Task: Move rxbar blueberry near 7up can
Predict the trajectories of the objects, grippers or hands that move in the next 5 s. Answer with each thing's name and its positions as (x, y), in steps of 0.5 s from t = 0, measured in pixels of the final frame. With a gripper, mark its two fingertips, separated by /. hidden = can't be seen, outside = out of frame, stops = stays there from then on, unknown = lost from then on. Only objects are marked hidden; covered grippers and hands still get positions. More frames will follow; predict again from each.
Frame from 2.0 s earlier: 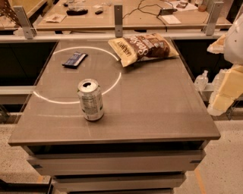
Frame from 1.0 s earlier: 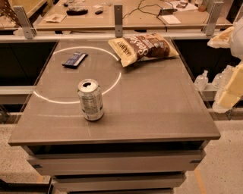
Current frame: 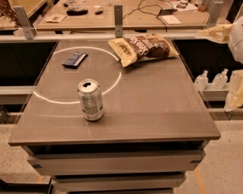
robot gripper: (195, 36)/(227, 110) (181, 37)/(227, 105) (170, 36)/(227, 94) (169, 33)/(225, 92) (164, 29)/(221, 86) (147, 17)/(205, 66) (133, 12)/(189, 53) (116, 5)/(170, 48) (109, 2)/(163, 46) (102, 2)/(156, 43) (92, 3)/(146, 38)

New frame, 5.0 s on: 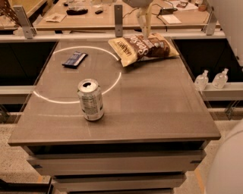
robot gripper: (92, 3)/(146, 38) (83, 5)/(136, 39) (75, 12)/(128, 40) (73, 18)/(125, 41) (72, 20)/(121, 42) (71, 26)/(120, 47) (73, 38)/(121, 51) (74, 41)/(124, 51) (74, 41)/(123, 51) (71, 41)/(120, 50) (62, 42)/(110, 49)

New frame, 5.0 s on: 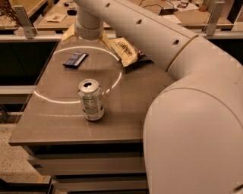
blue rxbar snack bar: (75, 60) (75, 60) (75, 60) (75, 60) (75, 60) (75, 60) (75, 60) (75, 60) (77, 60) (80, 60) (82, 59)
robot gripper: (62, 42)/(110, 49) (59, 43)/(106, 50) (56, 44)/(102, 52) (55, 45)/(101, 54) (58, 48)/(103, 56) (58, 50)/(102, 57) (54, 53)/(98, 58) (51, 56)/(96, 59) (56, 58)/(94, 59) (65, 59)/(92, 60) (75, 60)/(90, 61)

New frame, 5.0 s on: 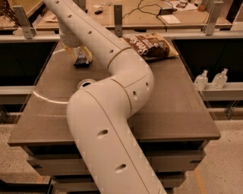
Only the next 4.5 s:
blue rxbar snack bar: (82, 59) (80, 59) (84, 56) (89, 52) (96, 50) (102, 57) (108, 67) (112, 73) (117, 79) (119, 84)
robot gripper: (75, 60)/(90, 61) (73, 59)/(88, 60) (76, 55)/(91, 57) (81, 50)/(97, 53) (88, 48)/(104, 53) (95, 55)/(110, 60) (102, 67)/(117, 72) (107, 72)/(121, 77) (112, 77)/(126, 82) (114, 82)/(128, 88)

